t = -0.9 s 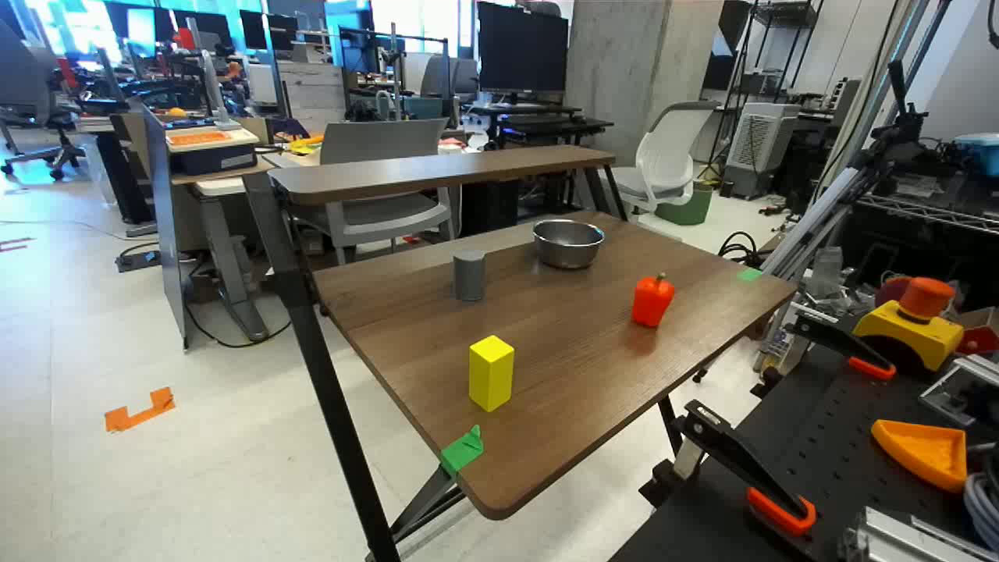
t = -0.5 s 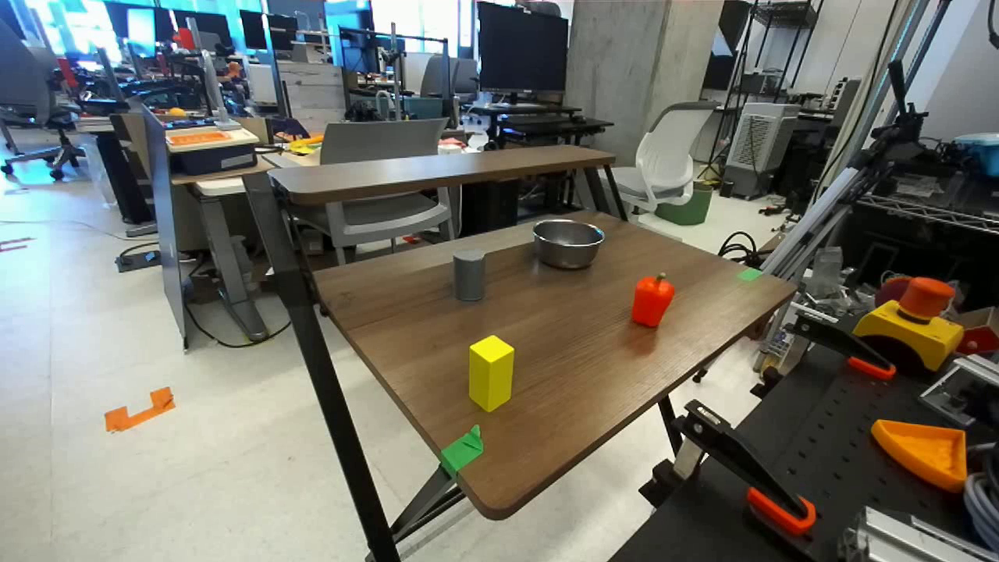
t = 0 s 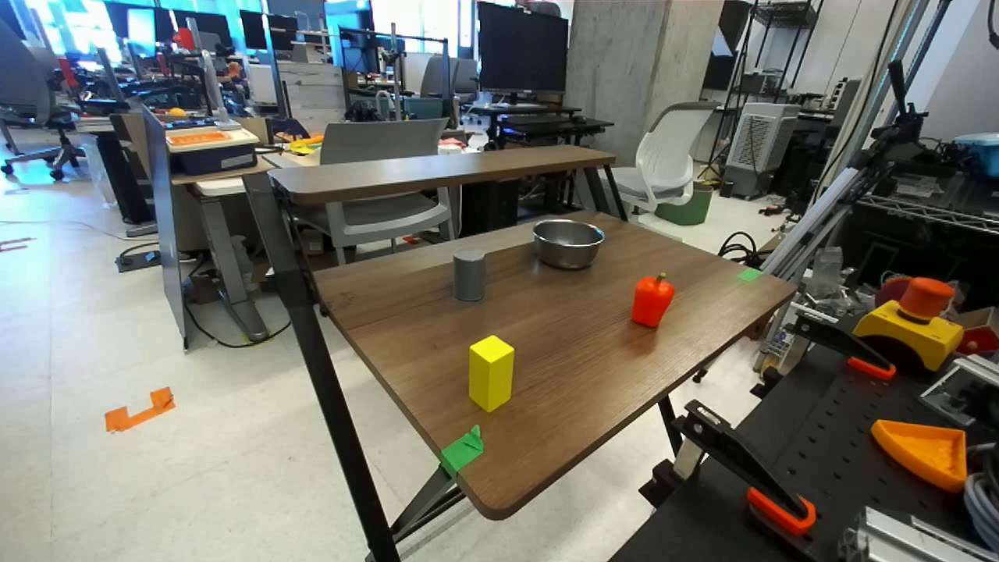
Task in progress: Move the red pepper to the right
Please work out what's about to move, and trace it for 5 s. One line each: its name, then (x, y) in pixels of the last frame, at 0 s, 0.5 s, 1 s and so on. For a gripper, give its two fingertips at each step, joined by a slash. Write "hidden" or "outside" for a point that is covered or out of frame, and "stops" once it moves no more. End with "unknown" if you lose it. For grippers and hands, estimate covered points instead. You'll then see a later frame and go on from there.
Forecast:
red bell pepper: (652, 301) (652, 301) (652, 301) (652, 301) (651, 302) (641, 286) (640, 244) (659, 236) (678, 227) (678, 231) (675, 237)
gripper: outside (718, 127)/(660, 105) (689, 230)/(634, 226) (674, 276)/(619, 282) (661, 299)/(610, 309) (638, 305)/(613, 309) (646, 236)/(620, 235) (693, 192)/(669, 188) (701, 223)/(679, 220) (683, 248)/(661, 247) (687, 239)/(648, 238)

